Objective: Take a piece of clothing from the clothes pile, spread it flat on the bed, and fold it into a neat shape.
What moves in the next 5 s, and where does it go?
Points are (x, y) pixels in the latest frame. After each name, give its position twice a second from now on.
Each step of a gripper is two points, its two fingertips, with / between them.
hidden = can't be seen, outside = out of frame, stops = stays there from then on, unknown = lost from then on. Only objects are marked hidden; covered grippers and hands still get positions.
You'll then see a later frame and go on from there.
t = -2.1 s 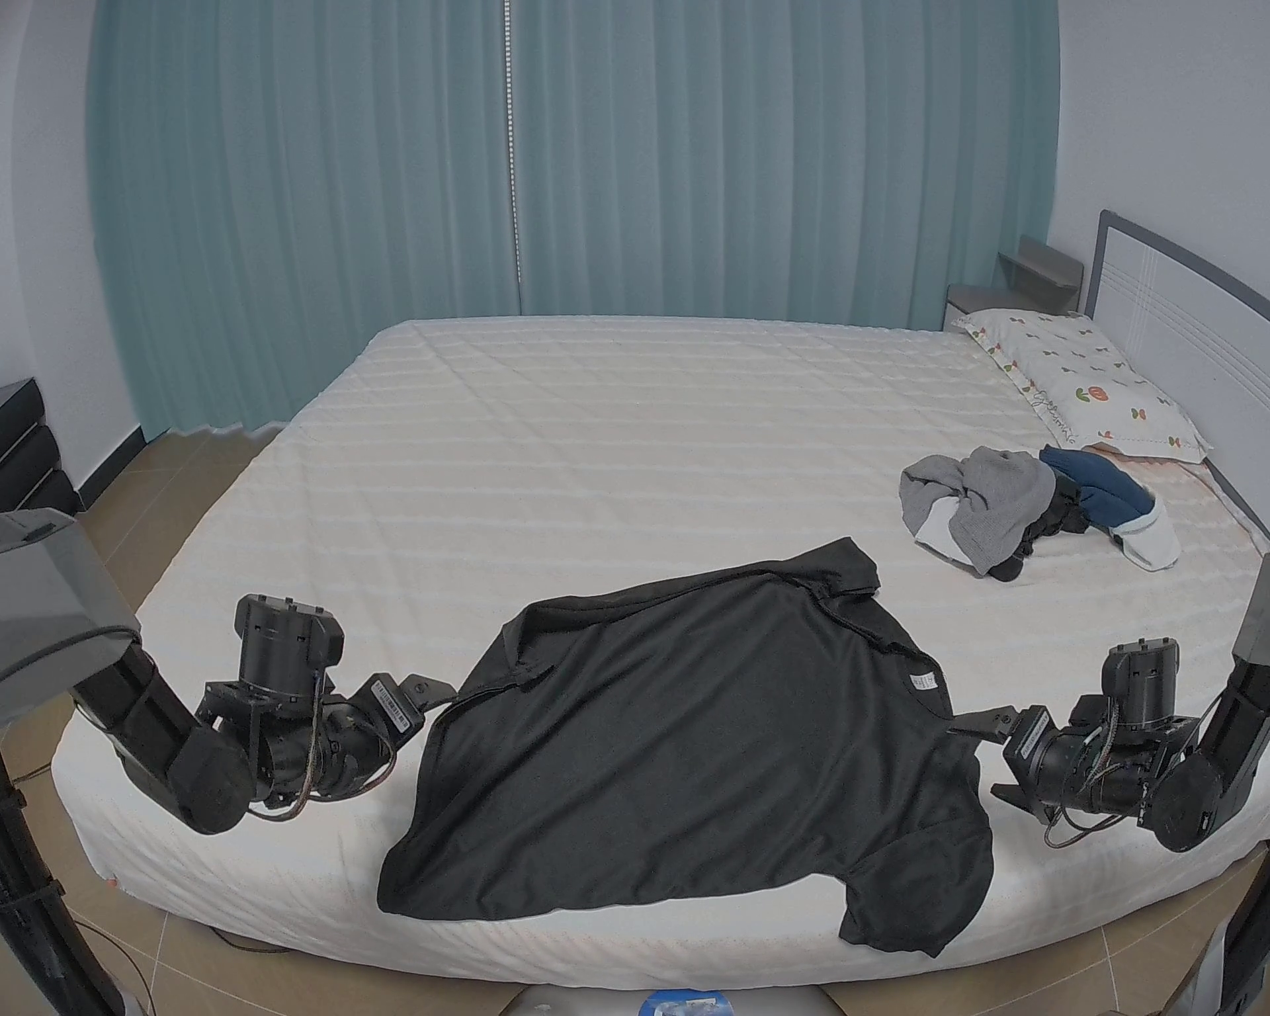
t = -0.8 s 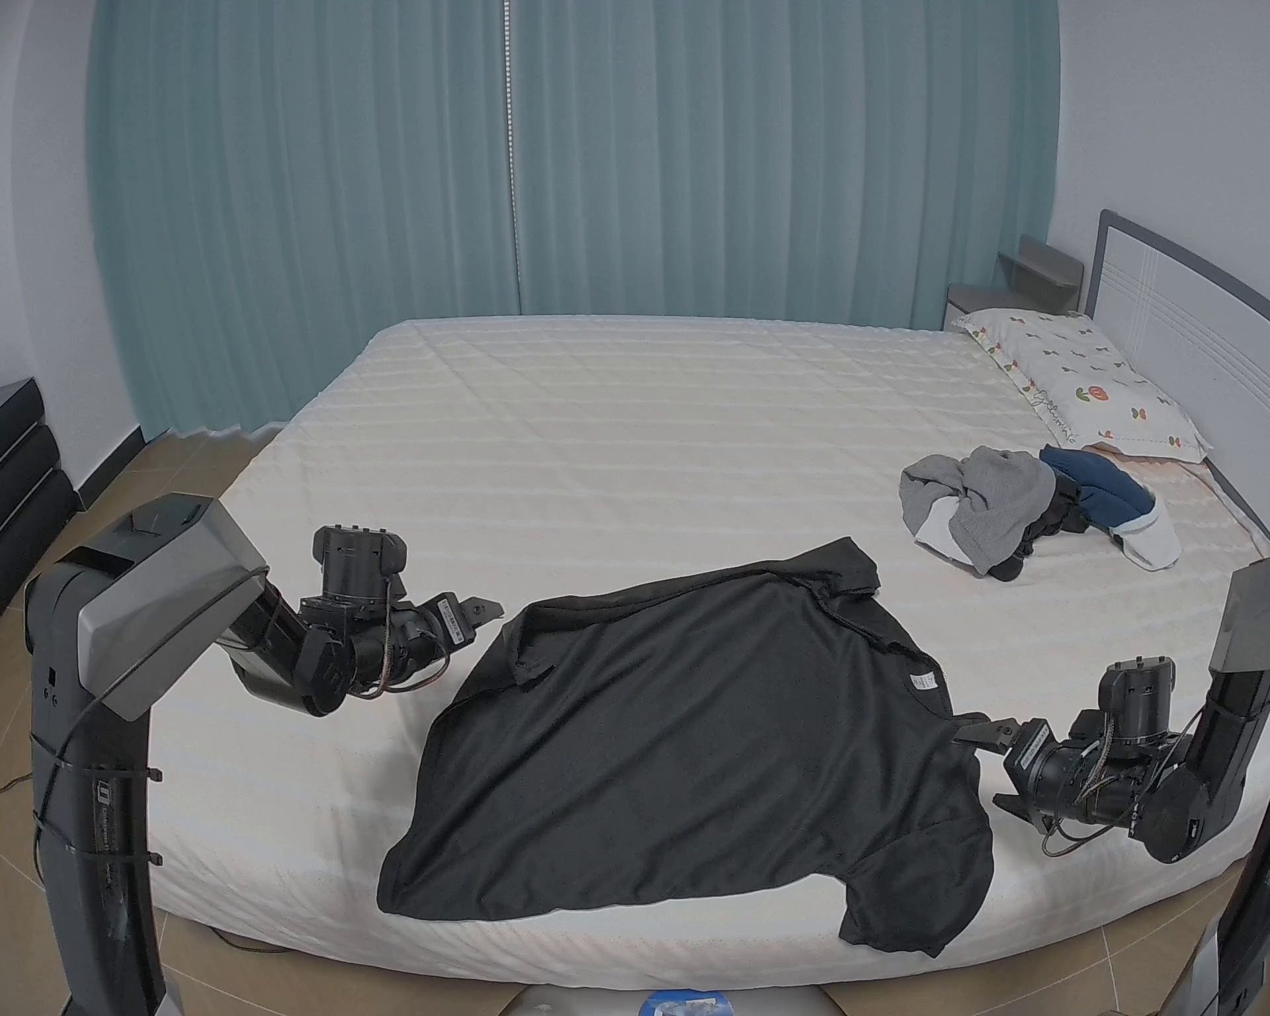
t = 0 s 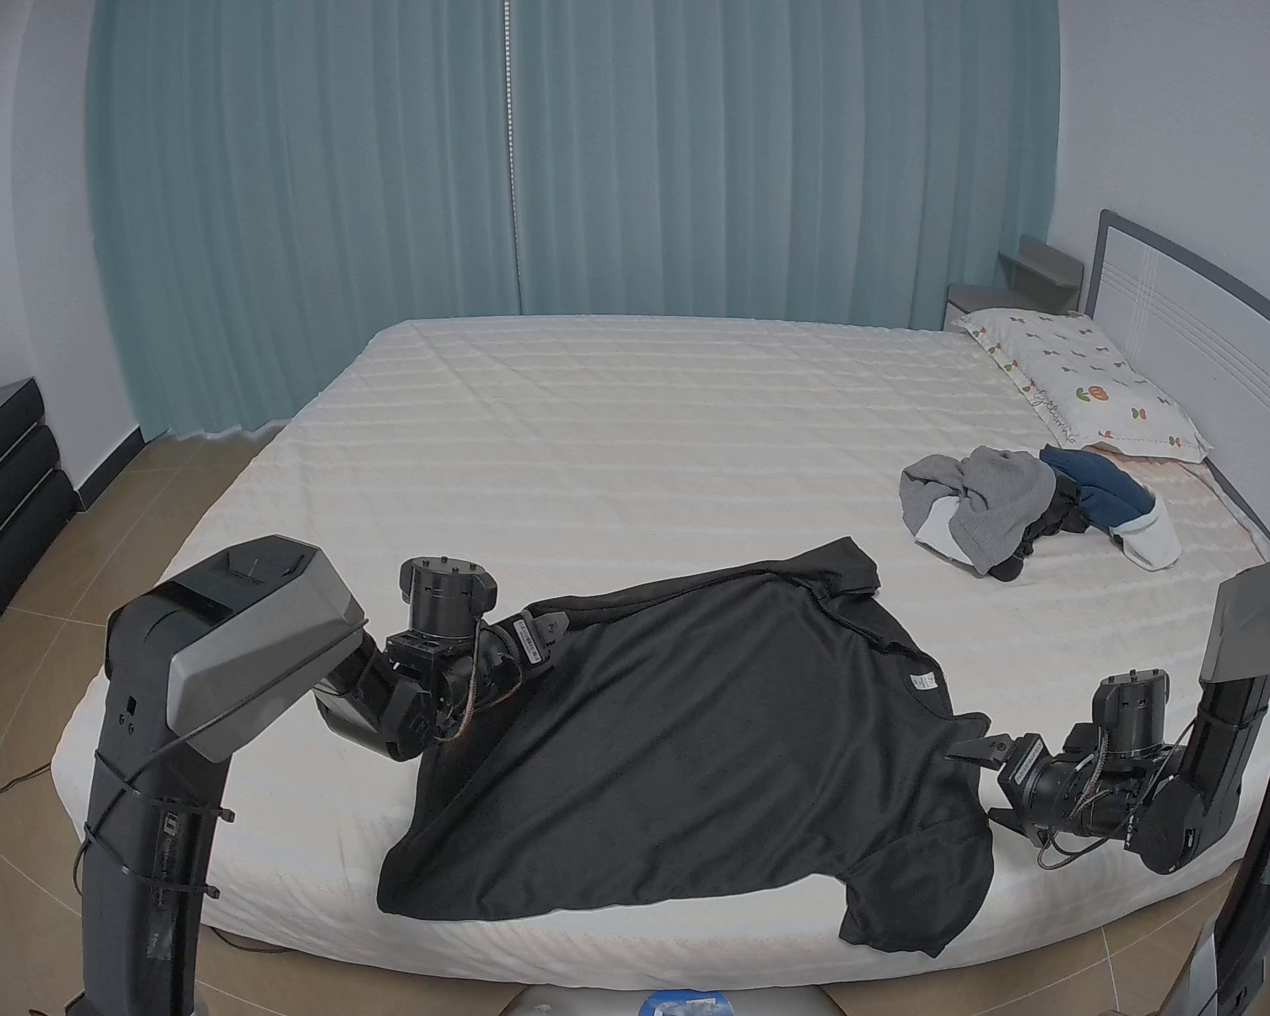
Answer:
black T-shirt: (702, 754) (701, 752) (687, 740) (681, 737) (675, 733) stops
robot's left gripper: (486, 650)/(559, 620) (507, 622)/(511, 620) (455, 563)/(459, 561) (429, 555)/(432, 553) (396, 580)/(451, 536) (367, 607)/(421, 562) (376, 617)/(422, 565) (411, 601)/(453, 546) (425, 567)/(427, 564) (414, 545)/(416, 542) (381, 563)/(414, 522)

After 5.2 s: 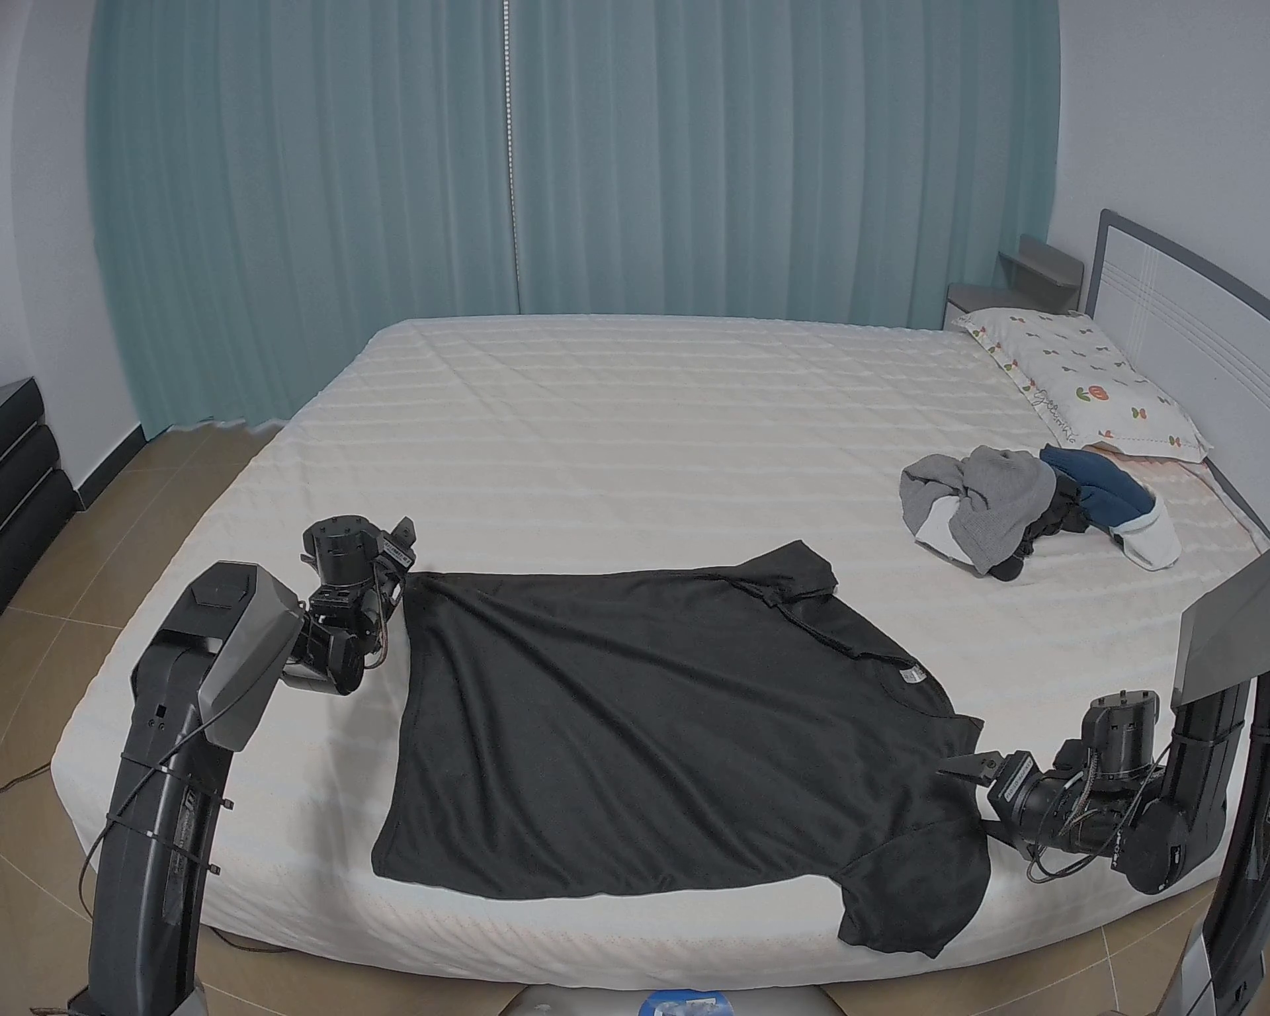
black T-shirt: (671, 732) (671, 732) (669, 714) (668, 695) (667, 679) (667, 677) (667, 677) (661, 680) (654, 685) stops
robot's left gripper: (365, 579)/(407, 526) (354, 615)/(399, 557) (342, 714)/(391, 653) (352, 808)/(404, 750) (369, 796)/(423, 742) (388, 787)/(449, 741) (410, 780)/(414, 778) (356, 797)/(360, 795) (339, 819)/(343, 817) stops
robot's right gripper: (946, 759)/(983, 816) (951, 754)/(987, 811) (951, 756)/(987, 813) (950, 759)/(986, 816) (951, 752)/(987, 808) (947, 752)/(983, 808) (946, 751)/(983, 807) (942, 756)/(980, 811) (920, 752)/(963, 802) (895, 758)/(944, 797) (928, 799)/(931, 801)

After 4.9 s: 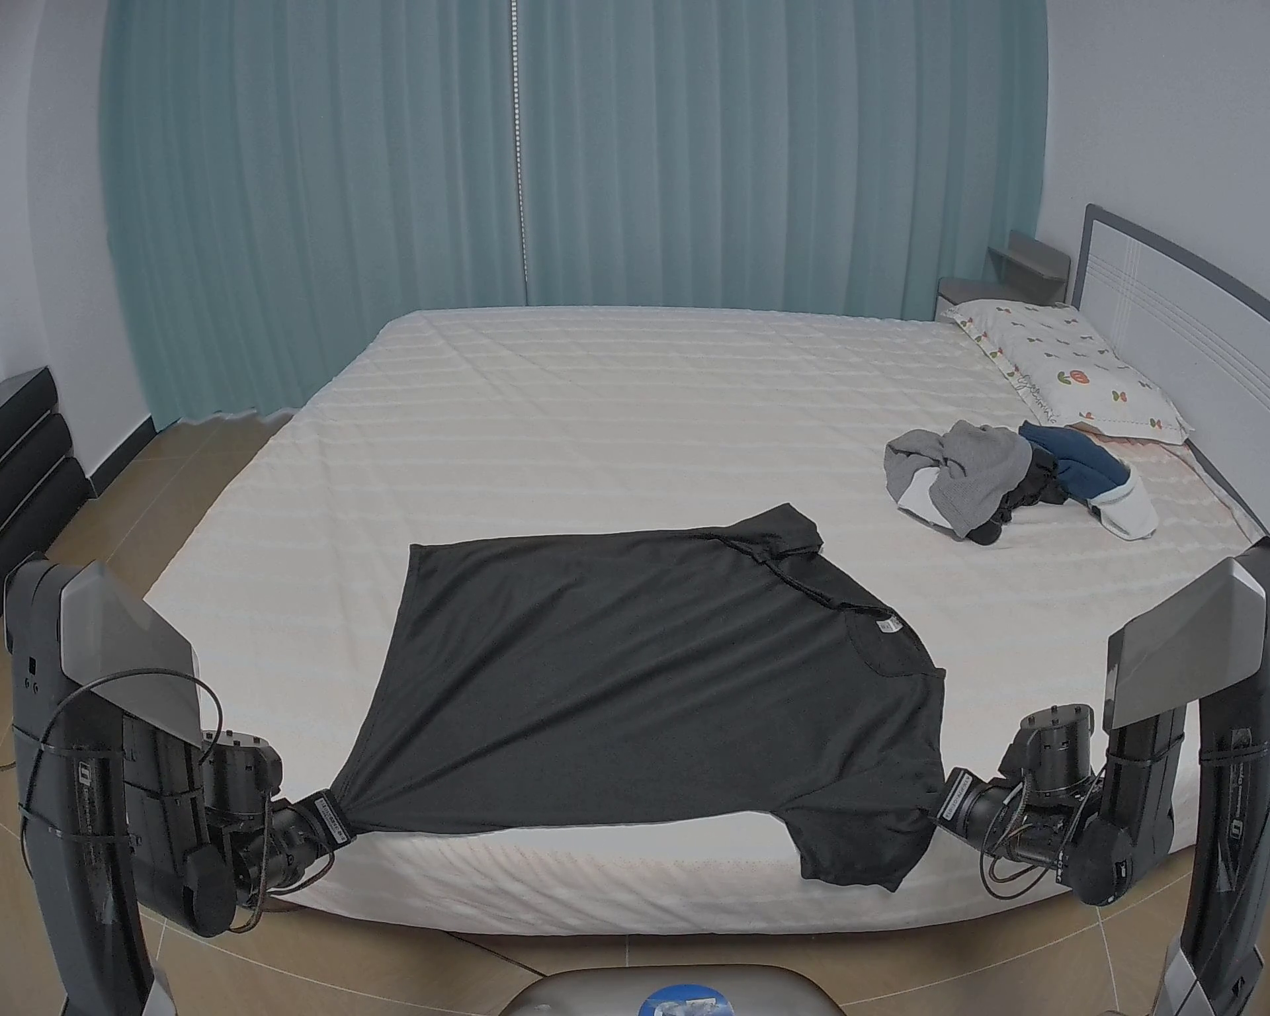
black T-shirt: (651, 687) (651, 701) (650, 705) (652, 712) (661, 721) (669, 731) (675, 749) (677, 768) stops
robot's left gripper: (332, 817)/(336, 816) (316, 825)/(321, 824) (300, 839)/(336, 829) (276, 816)/(345, 787) (283, 798)/(344, 762) (284, 799)/(341, 758) (302, 801)/(354, 756) (313, 800)/(361, 751) (313, 791)/(358, 737) stops
robot's right gripper: (924, 792)/(927, 794) (942, 829)/(945, 830) (917, 826)/(961, 846) (944, 726)/(995, 767) (941, 680)/(988, 726) (913, 668)/(962, 712) (851, 643)/(908, 689) (780, 639)/(845, 677) (771, 627)/(840, 651) (828, 545)/(891, 571) (856, 515)/(914, 548)

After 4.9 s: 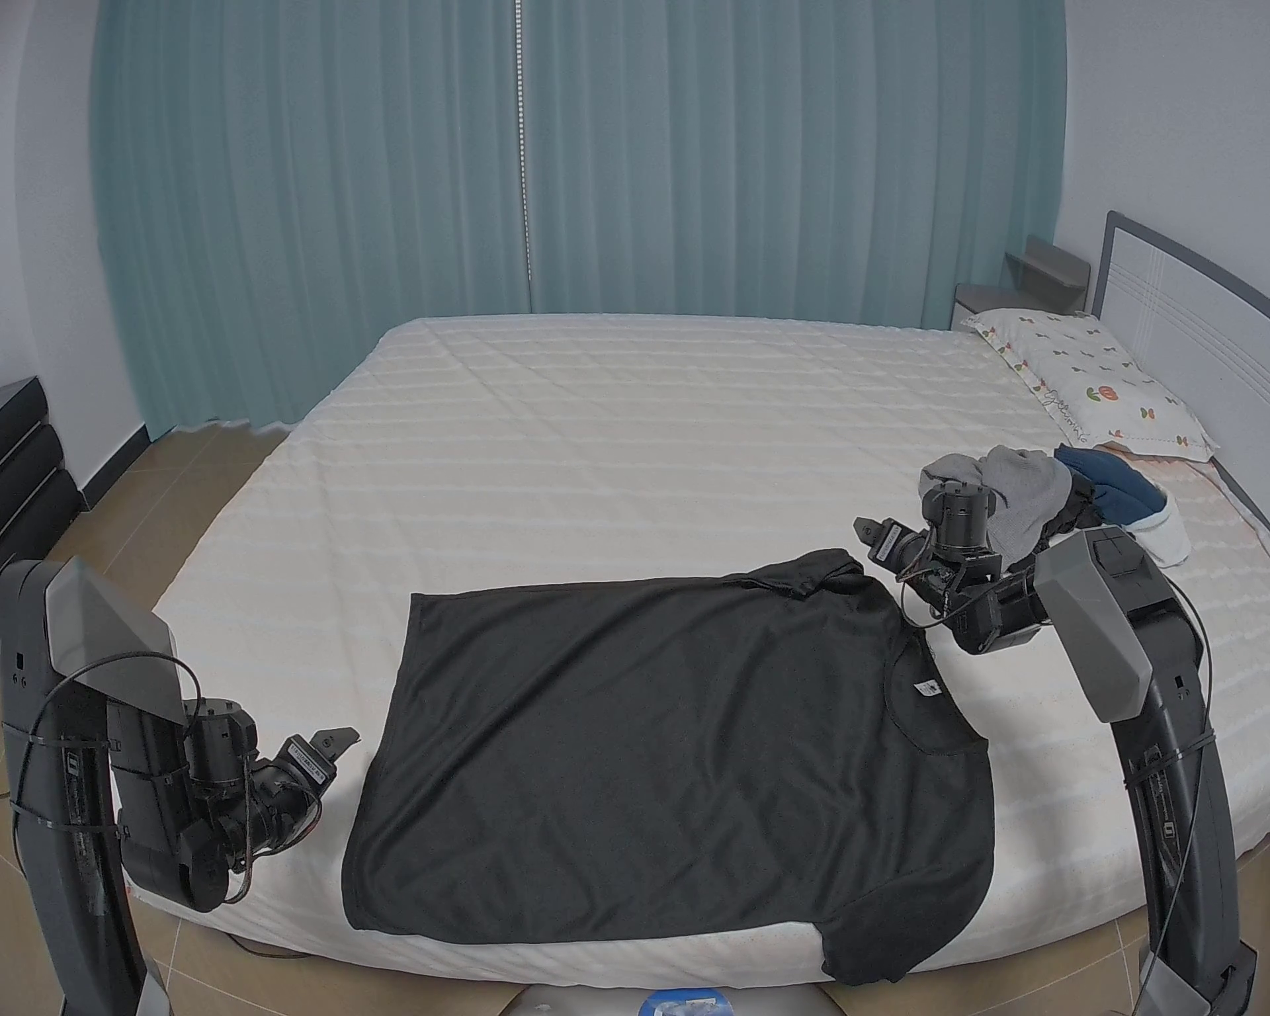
black T-shirt: (681, 762) (681, 762) (681, 762) (681, 762) (681, 761) (681, 760) (681, 759) (679, 740) (679, 713) (650, 708) (638, 711)
robot's left gripper: (312, 794)/(353, 736) (312, 793)/(353, 735) (312, 792)/(353, 734) (311, 792)/(352, 734) (311, 794)/(352, 736) (312, 796)/(352, 737) (313, 816)/(351, 756) (312, 835)/(348, 774) (318, 836)/(354, 776) (337, 841)/(378, 784) (336, 838)/(377, 780)
robot's right gripper: (862, 516)/(920, 548) (797, 521)/(860, 553) (744, 553)/(810, 580) (761, 558)/(824, 586) (820, 519)/(876, 551) (848, 490)/(905, 526) (848, 574)/(911, 610) (891, 713)/(955, 750) (935, 749)/(985, 788) (932, 794)/(983, 820) (921, 791)/(965, 825)

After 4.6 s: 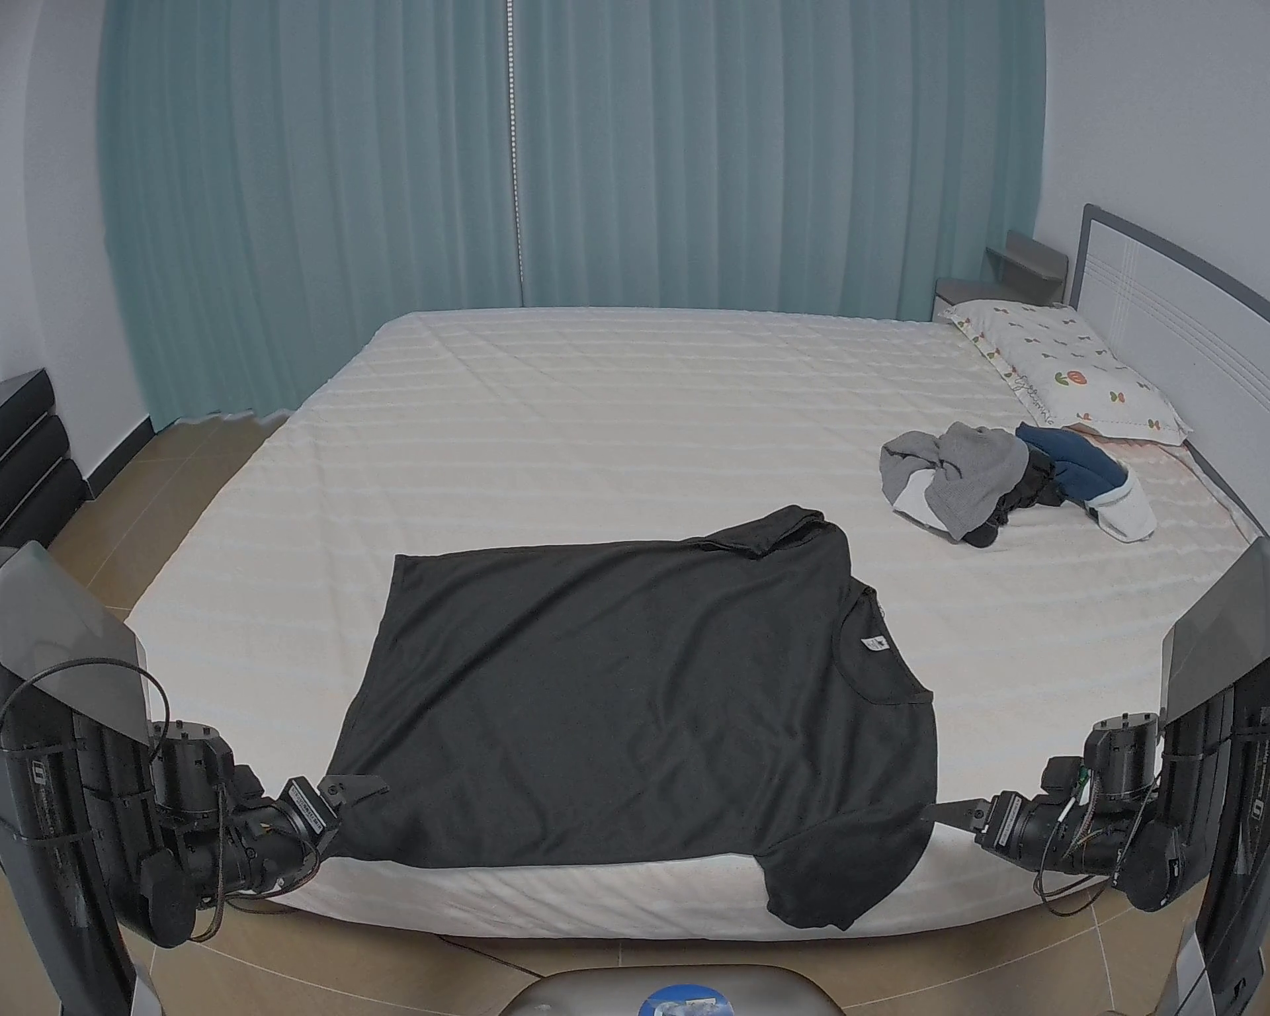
robot's left gripper: (339, 842)/(381, 785) (335, 834)/(376, 776) (333, 828)/(374, 770) (333, 829)/(374, 772) (332, 833)/(374, 776) (318, 843)/(361, 788) (285, 828)/(342, 807) (271, 798)/(319, 765) (272, 831)/(320, 817) (276, 804)/(327, 805) (302, 837)/(361, 837)
robot's right gripper: (930, 803)/(979, 829) (914, 785)/(957, 821) (885, 776)/(934, 810) (907, 795)/(911, 798) (922, 817)/(925, 819) (906, 809)/(942, 832) stops

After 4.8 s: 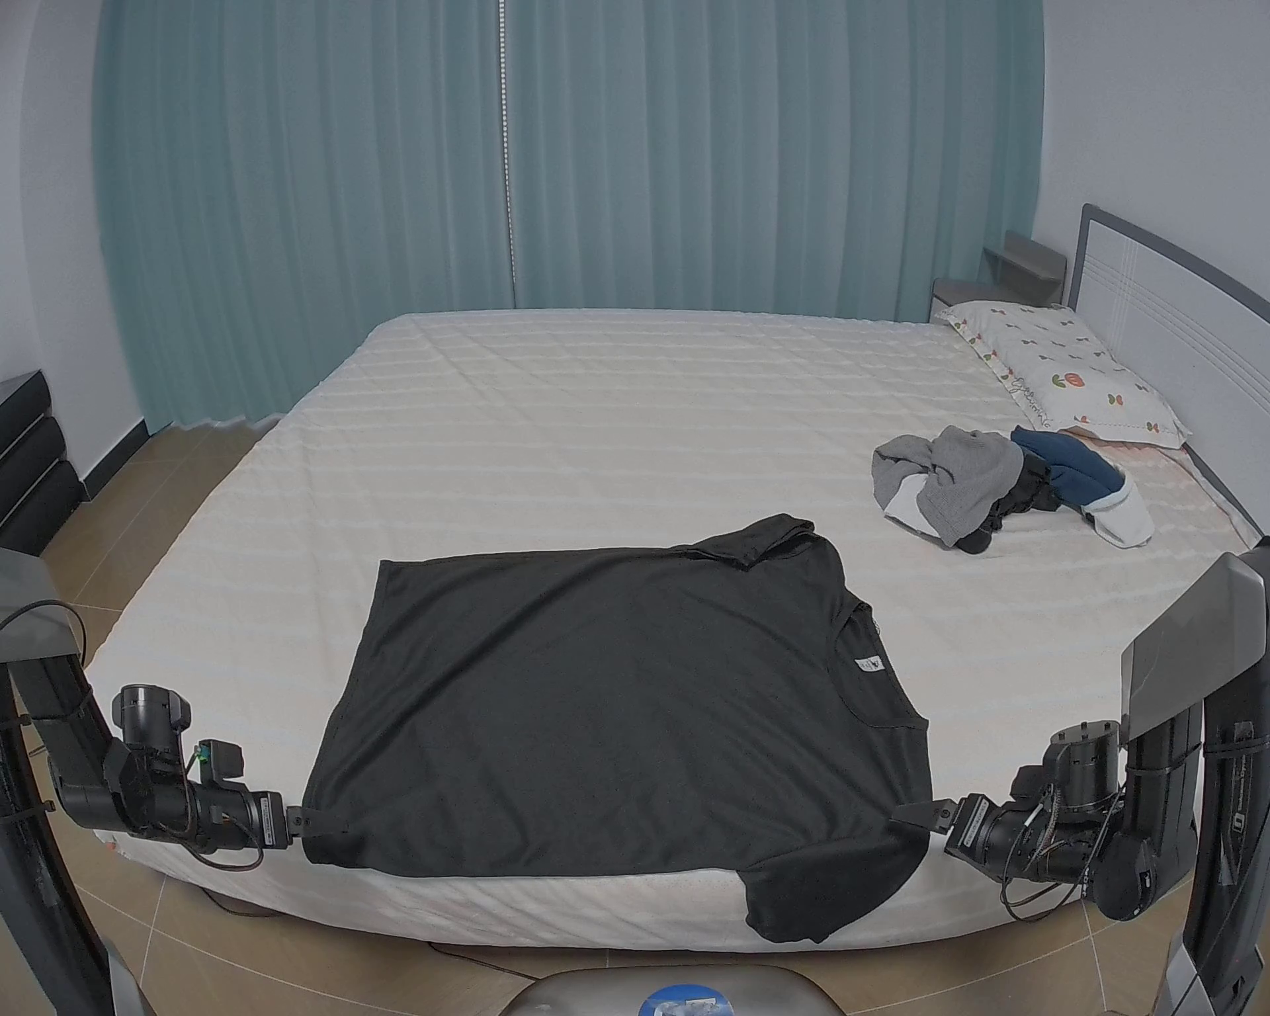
robot's left gripper: (288, 825)/(345, 824) (301, 829)/(363, 831) (316, 836)/(354, 837) (322, 843)/(325, 843) (311, 819)/(314, 818) stops
robot's right gripper: (899, 805)/(949, 840) (897, 804)/(947, 839) (896, 803)/(946, 838) (895, 804)/(946, 838) (888, 778)/(937, 814) (902, 761)/(913, 769) (897, 690)/(900, 692) (871, 676)/(921, 711) (892, 741)/(934, 768) (853, 827)/(905, 835) (854, 838)/(909, 843)

